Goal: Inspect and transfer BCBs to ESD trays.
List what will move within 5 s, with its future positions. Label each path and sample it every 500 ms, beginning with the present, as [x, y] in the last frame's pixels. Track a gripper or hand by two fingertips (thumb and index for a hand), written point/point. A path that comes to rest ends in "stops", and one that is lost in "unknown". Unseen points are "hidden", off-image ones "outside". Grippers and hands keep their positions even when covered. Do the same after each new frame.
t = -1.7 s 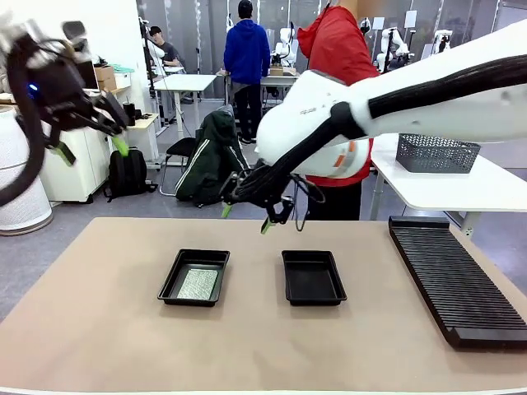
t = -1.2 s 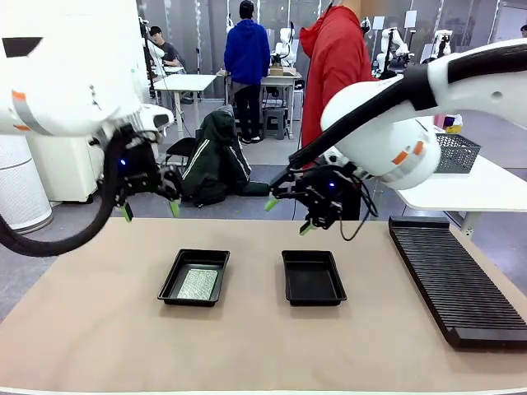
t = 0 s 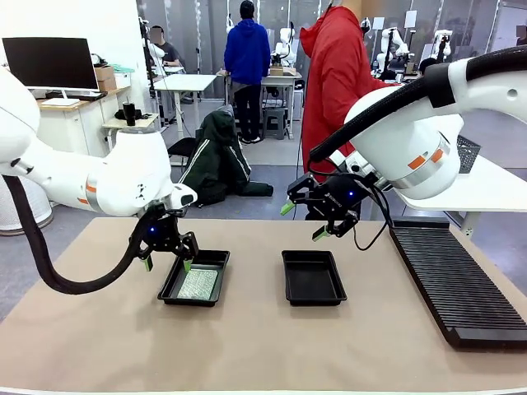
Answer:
black plastic tray: [194, 277] [194, 277] [194, 277] [194, 277] [194, 277] [194, 277] [194, 277] [194, 277] [184, 271] [152, 265] [110, 263]
green circuit board: [198, 284] [198, 284] [198, 284] [198, 284] [198, 284] [198, 284] [198, 284] [198, 284] [189, 278] [158, 273] [114, 271]
robot's left gripper: [186, 271]/[151, 269] [188, 276]/[154, 274] [188, 276]/[155, 274] [186, 277]/[158, 275] [178, 278]/[165, 277] [172, 277]/[172, 277] [174, 277]/[172, 277] [174, 277]/[172, 277] [168, 271]/[167, 271] [134, 256]/[133, 256] [91, 263]/[90, 264]

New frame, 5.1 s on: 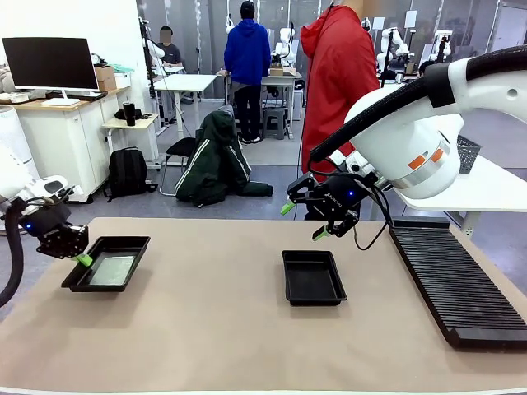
black plastic tray: [107, 264] [97, 272] [90, 272] [93, 274] stops
green circuit board: [112, 271] [103, 278] [93, 277] [92, 281] stops
green circuit board: hidden hidden hidden hidden hidden [418, 81] hidden hidden [448, 234] [446, 246] [445, 253]
hand on the left: outside outside outside outside outside [340, 170]/[338, 176] [304, 187]/[300, 191] [284, 197]/[280, 201] [282, 200]/[277, 203] [281, 201]/[276, 204] [277, 203]/[273, 206]
hand on the right: outside outside outside [406, 85]/[412, 84] [409, 84]/[418, 82] [420, 77]/[432, 73] outside outside [458, 222]/[453, 226] [457, 237]/[452, 240] [441, 232]/[438, 236]
robot's left gripper: [87, 264]/[86, 265] [76, 273]/[75, 273] [73, 278]/[72, 278] [74, 277]/[73, 277] [75, 277]/[71, 278] [80, 272]/[67, 276] [84, 261]/[56, 267] [82, 248]/[50, 255] stops

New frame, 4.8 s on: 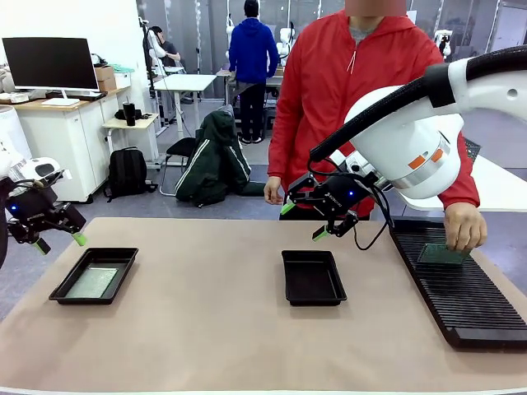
hand on the left: [280, 201]/[275, 204] [274, 206]/[269, 209] [271, 211]/[267, 214] [274, 216]/[270, 220] [315, 211]/[311, 216] [387, 163]/[383, 169] [413, 134]/[409, 140] [430, 136]/[426, 141] [438, 144]/[435, 151] [434, 148]/[433, 156] [434, 149]/[433, 156]
hand on the right: [456, 245]/[451, 249] [418, 212]/[417, 217] [385, 189]/[387, 194] [361, 179]/[362, 184] outside outside outside outside outside outside outside
robot's right gripper: [313, 237]/[284, 212] [313, 237]/[284, 212] [349, 219]/[316, 202] [485, 149]/[462, 148] outside outside outside outside [473, 177]/[493, 200] [453, 217]/[470, 241] [445, 230]/[461, 253]

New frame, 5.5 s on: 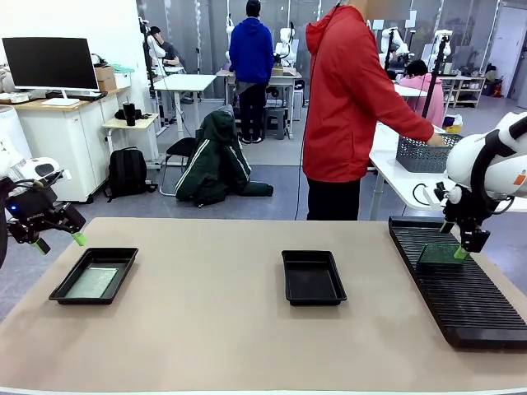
green circuit board: [445, 253] [445, 253] [445, 253] [445, 253] [445, 253] [445, 253] [444, 253] [444, 252] [445, 251] [474, 210] [509, 161]
green circuit board: [436, 153] [434, 108] [420, 105] [420, 103] [422, 100] [425, 98] [426, 100] stops
hand on the left: [445, 146]/[443, 152] [447, 104]/[451, 103] [431, 99]/[435, 102] [431, 93]/[433, 98] [427, 96]/[430, 103] [415, 114]/[419, 119] [408, 117]/[411, 123] [406, 118]/[409, 124] [406, 118]/[409, 124] [407, 114]/[411, 119] [409, 107]/[413, 112]
hand on the right: outside outside [421, 95]/[428, 86] [422, 96]/[430, 89] [420, 97]/[433, 89] [414, 100]/[432, 92] [415, 101]/[432, 94] [416, 101]/[433, 94] [417, 101]/[433, 95] [417, 102]/[433, 96] [415, 103]/[431, 99]
robot's right gripper: [444, 233]/[457, 256] [441, 234]/[452, 257] [441, 234]/[452, 257] [441, 237]/[450, 256] [443, 244]/[448, 254] [445, 251]/[446, 252] [445, 251]/[446, 251] [445, 251]/[446, 251] [445, 250]/[446, 251] [464, 220]/[465, 221] [517, 156]/[518, 157]

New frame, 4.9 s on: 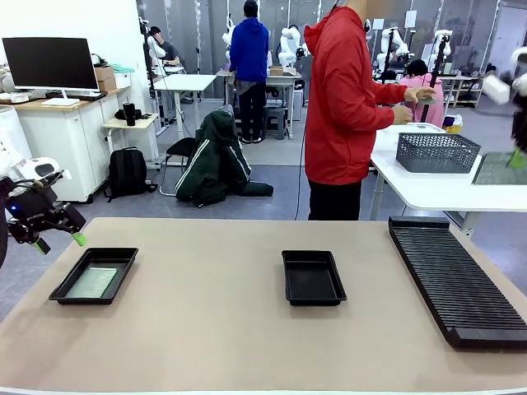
green circuit board: [504, 169] [516, 139] [525, 111] [525, 108] [511, 120] [437, 164] [384, 196] [331, 229] [309, 250] [305, 264] [306, 273]
hand on the left: [408, 109]/[413, 114] [414, 105]/[418, 110] [420, 102]/[424, 107] [422, 101]/[426, 107] [422, 100]/[426, 106] [421, 100]/[425, 106] [417, 98]/[420, 104] [413, 97]/[416, 102] [425, 96]/[429, 101] [431, 96]/[430, 104] [431, 97]/[428, 105]
hand on the right: [417, 102]/[433, 97] [414, 102]/[427, 99] [414, 100]/[421, 99] [413, 99]/[420, 99] [413, 99]/[419, 99] [413, 99]/[419, 99] outside outside outside [420, 102]/[427, 100] [418, 103]/[427, 100]
robot's right gripper: [508, 168]/[509, 169] outside outside outside outside [427, 164]/[427, 164] [350, 215]/[349, 214] [318, 235]/[317, 235] [312, 248]/[311, 248] [308, 262]/[307, 262] [308, 270]/[307, 270]

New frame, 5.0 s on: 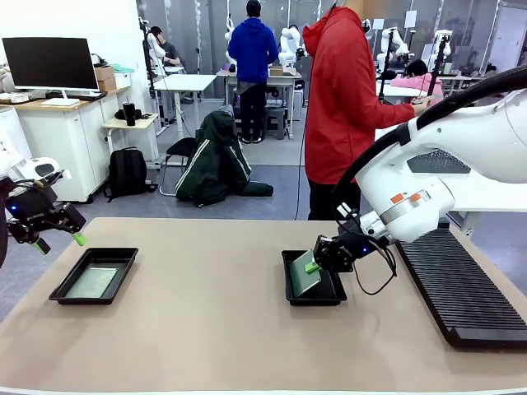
green circuit board: [306, 273] [306, 275] [306, 275] [307, 275] [311, 277] [313, 284] stops
green circuit board: [433, 104] [433, 104] [431, 104] [408, 102] [402, 102] [397, 123] hidden hidden hidden hidden hidden
hand on the left: [431, 97]/[428, 105] [430, 100]/[427, 107] [429, 100]/[427, 108] [407, 100]/[411, 110] [398, 98]/[406, 110] [390, 117]/[393, 125] outside outside [335, 192]/[331, 196] [333, 191]/[329, 196] [329, 191]/[325, 195]
hand on the right: [418, 103]/[427, 100] [418, 103]/[427, 100] [418, 103]/[427, 100] [398, 102]/[407, 98] [394, 101]/[404, 96] [408, 123]/[417, 119] outside outside outside outside outside
robot's right gripper: [308, 270]/[307, 270] [308, 273]/[308, 273] [308, 273]/[308, 273] [310, 275]/[306, 271] [322, 273]/[306, 261] [340, 265]/[311, 252] [356, 252]/[321, 243] stops

